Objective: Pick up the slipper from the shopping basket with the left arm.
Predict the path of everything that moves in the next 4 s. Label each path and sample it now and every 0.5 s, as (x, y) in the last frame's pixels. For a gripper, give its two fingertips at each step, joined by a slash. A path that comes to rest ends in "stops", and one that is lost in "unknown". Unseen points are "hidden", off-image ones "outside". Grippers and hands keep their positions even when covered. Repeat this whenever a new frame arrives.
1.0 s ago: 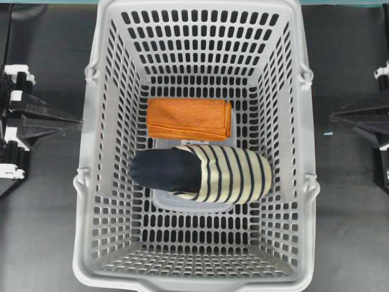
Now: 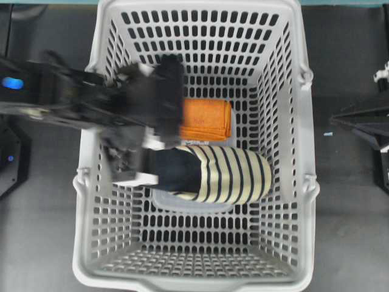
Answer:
striped slipper with navy insole: (201, 173) (201, 173) (201, 173) (199, 172) (197, 172) (193, 163) (193, 162) (194, 164) (194, 165)
robot's left gripper: (187, 137)/(187, 142) (229, 150)/(229, 161) (229, 149)/(226, 195) (224, 164)/(223, 177) (225, 159)/(225, 166) (223, 147)/(223, 154) (227, 152)/(226, 159) stops

